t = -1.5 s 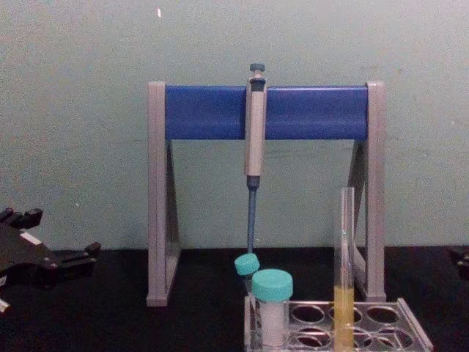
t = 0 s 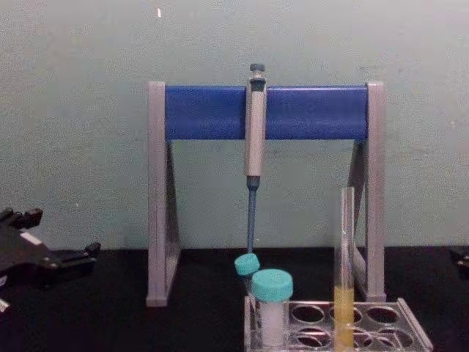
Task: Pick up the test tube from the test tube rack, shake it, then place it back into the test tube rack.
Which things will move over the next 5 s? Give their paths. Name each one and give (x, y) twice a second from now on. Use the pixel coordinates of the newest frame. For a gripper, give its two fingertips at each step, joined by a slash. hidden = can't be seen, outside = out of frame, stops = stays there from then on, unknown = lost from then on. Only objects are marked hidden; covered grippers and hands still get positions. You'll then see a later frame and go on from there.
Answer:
robot's right gripper: (456, 252)/outside (456, 252)/outside (456, 252)/outside (456, 252)/outside (456, 252)/outside (452, 252)/outside (410, 254)/(462, 228) (373, 252)/(415, 234) (336, 247)/(375, 235) (317, 250)/(354, 240) (310, 249)/(346, 238)

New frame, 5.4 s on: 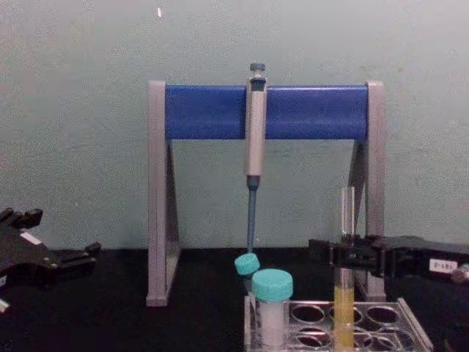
glass test tube with yellow liquid: (344, 276) (344, 276) (345, 275) (344, 265) (342, 225) (341, 186) (370, 182) (360, 203) (350, 184) (357, 174) (375, 190)
robot's right gripper: (312, 248)/(343, 239) (322, 245)/(336, 241) (327, 244)/(335, 242) (326, 231)/(334, 228) (331, 181)/(341, 176) (324, 148)/(334, 144) (349, 147)/(359, 143) (348, 174)/(357, 169) (319, 150)/(328, 146) (339, 142)/(350, 138) (364, 154)/(374, 149)

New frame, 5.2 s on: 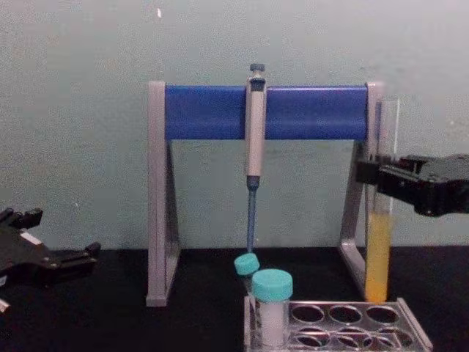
glass test tube with yellow liquid: (383, 201) (326, 196) (349, 174) (344, 181) (339, 188) (334, 196) (341, 176) (347, 174) (346, 174) (345, 175) (349, 182)
robot's right gripper: (360, 167)/(370, 162) (308, 161)/(317, 157) (333, 143)/(343, 139) (345, 143)/(356, 139) (369, 160)/(379, 155) (315, 161)/(325, 157) (328, 144)/(338, 140) (332, 143)/(342, 140) (331, 143)/(341, 140) (330, 144)/(340, 141) (332, 149)/(342, 145)

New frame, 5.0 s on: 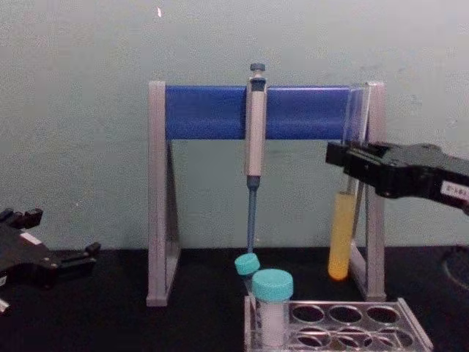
glass test tube with yellow liquid: (349, 182) (359, 207) (355, 230) (353, 255) (351, 271) (348, 279) (346, 278) stops
robot's right gripper: (332, 149)/(342, 145) (341, 176)/(352, 171) (336, 194)/(346, 189) (338, 224)/(348, 219) (334, 247)/(344, 242) (332, 251)/(343, 246) (331, 252)/(344, 246) (319, 256)/(353, 239) (315, 259)/(359, 237) (375, 247)/(421, 226) (433, 273)/outside

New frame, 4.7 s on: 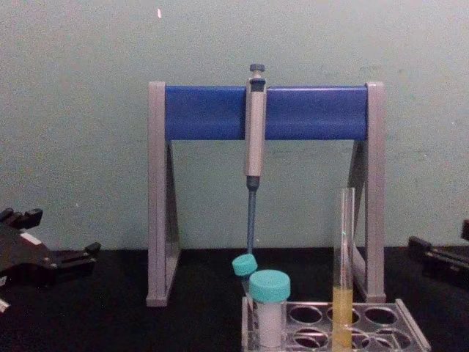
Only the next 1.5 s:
robot's right gripper: (414, 245)/outside (438, 295)/outside (433, 313)/outside (433, 312)/outside

